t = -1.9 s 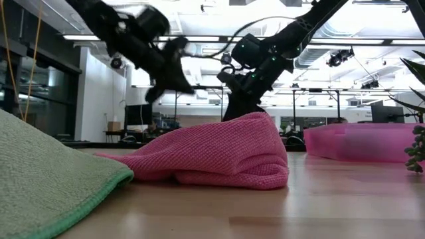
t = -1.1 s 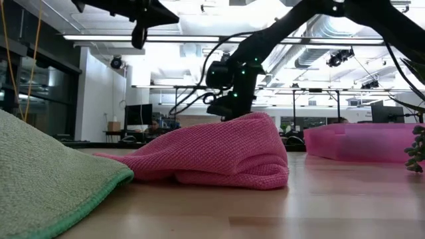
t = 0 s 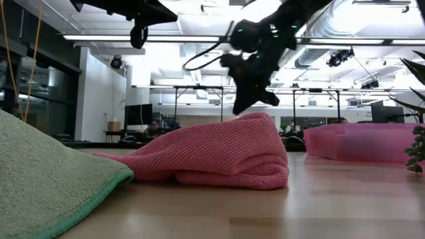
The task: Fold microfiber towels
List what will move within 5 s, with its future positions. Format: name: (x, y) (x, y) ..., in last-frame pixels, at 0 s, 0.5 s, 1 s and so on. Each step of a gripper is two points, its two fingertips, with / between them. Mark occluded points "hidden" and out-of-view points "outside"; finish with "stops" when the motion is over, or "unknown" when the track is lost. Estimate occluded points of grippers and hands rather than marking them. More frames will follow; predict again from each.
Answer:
yellow microfiber towel: hidden hidden hidden hidden hidden (245, 118) (292, 115) (351, 111) (389, 113) (377, 117) (363, 114)
robot's right gripper: (235, 114)/(235, 114) (226, 105)/(240, 119) (211, 136)/(232, 148) (200, 145)/(221, 157) (211, 151)/(212, 151) (242, 113)/(242, 113) (297, 76)/(297, 76) (362, 84)/(362, 84) (380, 104)/(380, 104) (344, 120)/(344, 120) (350, 109)/(350, 109)

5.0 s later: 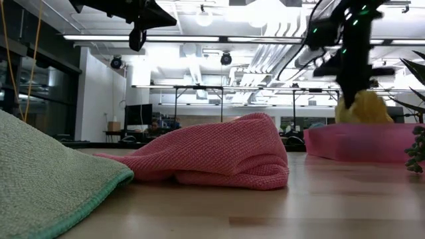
yellow microfiber towel: (363, 114) (339, 77) (329, 103) (331, 110) (334, 117) (335, 125) (345, 127) (344, 122) (346, 123) stops
robot's right gripper: (350, 109)/(350, 109) (337, 66)/(337, 66) (328, 92)/(328, 92) (356, 125)/(356, 125) (342, 113)/(342, 113) (331, 130)/(331, 130) (345, 139)/(345, 139) (343, 126)/(353, 129) (336, 103)/(347, 105) (333, 133)/(333, 133) (323, 123)/(323, 123)

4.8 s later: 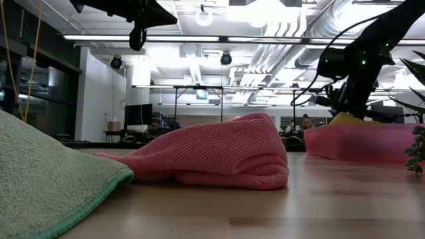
robot's left gripper: (177, 21)/(177, 21) (177, 21)/(177, 21) (177, 22)/(177, 22) (177, 23)/(177, 23) (168, 41)/(169, 39) (164, 46)/(164, 43) stops
robot's right gripper: (335, 141)/(335, 141) (294, 66)/(294, 66) (267, 37)/(267, 37) (264, 29)/(266, 41) (280, 53)/(273, 68) (288, 144)/(277, 146) (274, 155)/(268, 155) (278, 158)/(277, 158) (278, 159)/(278, 159) (284, 162)/(279, 163) (279, 158)/(279, 158)

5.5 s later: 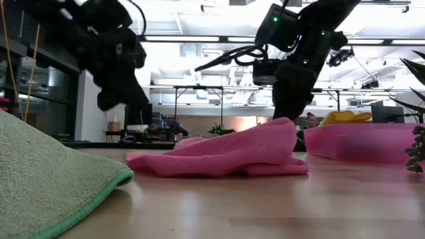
pink microfiber towel: (229, 154) (229, 154) (229, 154) (211, 151) (188, 146) (187, 143) (186, 139) (188, 143) (190, 146) (193, 149) (193, 149)
robot's left gripper: (146, 108)/(147, 104) (143, 157)/(144, 151) (141, 166)/(141, 158) (132, 166)/(130, 167) (123, 112)/(123, 112) (110, 89)/(110, 89) (87, 125)/(88, 123) (110, 118)/(115, 107) (155, 116)/(162, 111) (170, 146)/(178, 145) (169, 151)/(176, 150)
robot's right gripper: (273, 137)/(273, 137) (273, 137)/(273, 137) (272, 137)/(272, 137) (270, 136)/(270, 136) (245, 102)/(245, 102) (263, 98)/(263, 98) (262, 101)/(262, 101) (260, 108)/(260, 108) stops

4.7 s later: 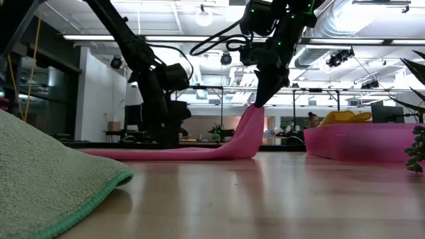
pink microfiber towel: (193, 149) (193, 149) (191, 145) (194, 115) (198, 105) (205, 100) (207, 113) (209, 127) (207, 133) (206, 138) (206, 143)
robot's left gripper: (168, 151)/(176, 150) (170, 151)/(174, 151) (175, 126)/(175, 126) (157, 67)/(157, 67) (149, 53)/(149, 53) (152, 51)/(152, 51) (147, 76)/(147, 76) (137, 93)/(137, 93) (100, 111)/(100, 111) (115, 110)/(115, 110) (127, 127)/(127, 127)
robot's right gripper: (258, 107)/(258, 107) (257, 107)/(257, 107) (256, 107)/(256, 107) (250, 79)/(250, 79) (255, 74)/(255, 74) (255, 66)/(255, 66) (259, 78)/(259, 78) (276, 110)/(276, 110) (295, 119)/(295, 119) (282, 121)/(282, 121) (276, 130)/(276, 130)

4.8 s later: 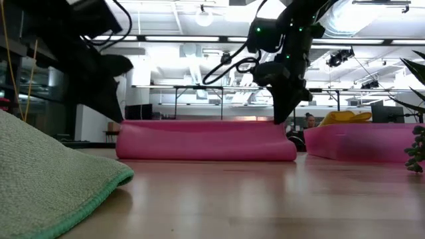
pink microfiber towel: (205, 141) (207, 145) (209, 149) (210, 150) (212, 152) stops
robot's left gripper: (121, 122)/(121, 122) (135, 137)/(135, 137) (136, 141)/(136, 141) (137, 139)/(137, 139) (133, 137)/(139, 137) (140, 125)/(146, 121) (148, 129)/(151, 124) (136, 141)/(131, 145) (138, 151)/(133, 157) (130, 157)/(130, 158) (130, 158)/(129, 158)
robot's right gripper: (278, 125)/(278, 125) (275, 133)/(275, 133) (273, 137)/(273, 137) (272, 137)/(272, 137) (270, 136)/(279, 136) (272, 129)/(282, 134) (277, 130)/(283, 137) (279, 128)/(277, 130) (276, 127)/(276, 130) (284, 136)/(278, 137) (293, 149)/(285, 147)

